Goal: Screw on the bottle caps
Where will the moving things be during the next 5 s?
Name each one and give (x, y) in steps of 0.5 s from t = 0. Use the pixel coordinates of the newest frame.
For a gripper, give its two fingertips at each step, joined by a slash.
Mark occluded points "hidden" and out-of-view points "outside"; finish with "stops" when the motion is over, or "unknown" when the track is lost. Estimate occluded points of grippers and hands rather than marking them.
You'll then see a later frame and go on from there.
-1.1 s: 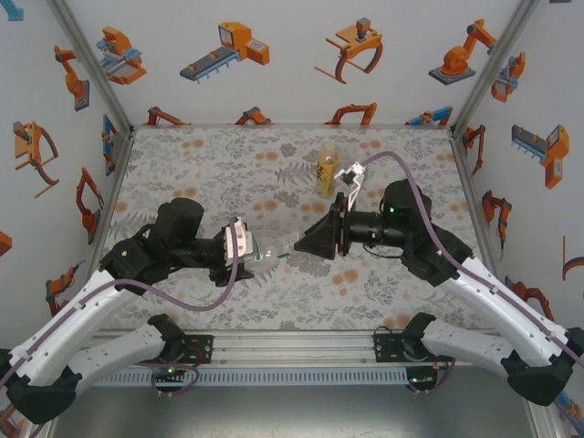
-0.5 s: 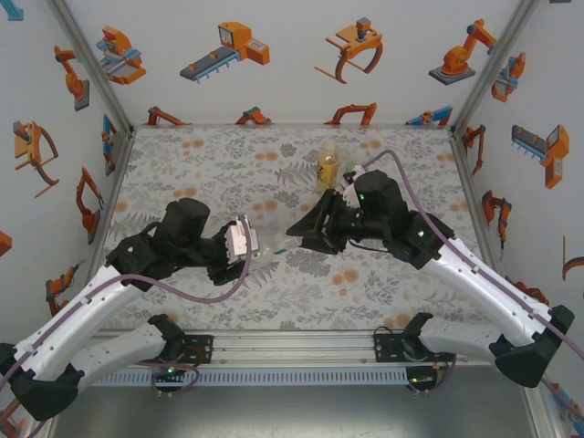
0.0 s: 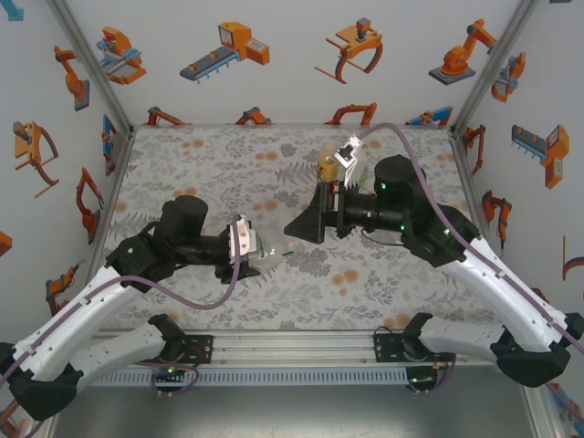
clear plastic bottle with green label: (267, 253) (271, 255) (272, 255) (270, 254) (267, 253) (283, 251) (323, 228) (341, 203) (342, 188) stops
white bottle cap: (299, 239) (304, 244) (304, 243) (302, 241) hidden hidden hidden hidden hidden hidden (346, 165)
robot's left gripper: (265, 245)/(267, 267) (266, 249)/(267, 272) (266, 250)/(266, 272) (263, 249)/(264, 272) (261, 243)/(264, 266) (261, 232)/(266, 268) (257, 230)/(264, 266) (255, 233)/(263, 268) (252, 233)/(261, 268) (253, 233)/(262, 268) (252, 217)/(268, 251)
robot's right gripper: (289, 206)/(311, 200) (298, 242)/(303, 202) (296, 247)/(294, 227) (292, 236)/(295, 221) (298, 216)/(305, 215) (304, 212)/(317, 211) (319, 193)/(333, 190) (339, 162)/(353, 160) (338, 150)/(351, 148) (336, 151)/(354, 148) (347, 147)/(383, 142)

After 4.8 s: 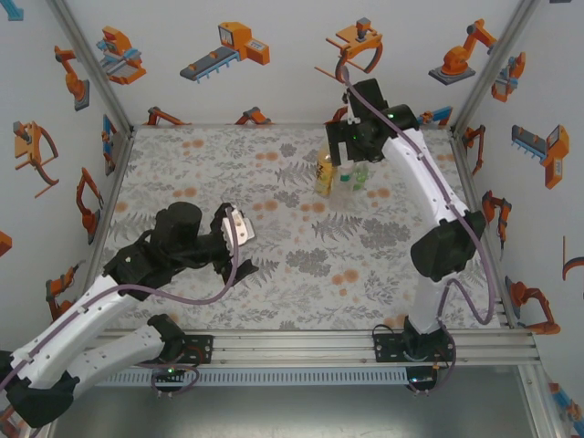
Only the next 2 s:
robot's left gripper: (251, 224)/(265, 261) (228, 200)/(254, 223) (172, 209)/(204, 213) (160, 212)/(190, 208) (169, 208)/(198, 205)
robot's right gripper: (336, 147)/(367, 143) (380, 173)/(416, 172) (393, 207)/(425, 210) (398, 203)/(429, 208) (396, 203)/(426, 207)

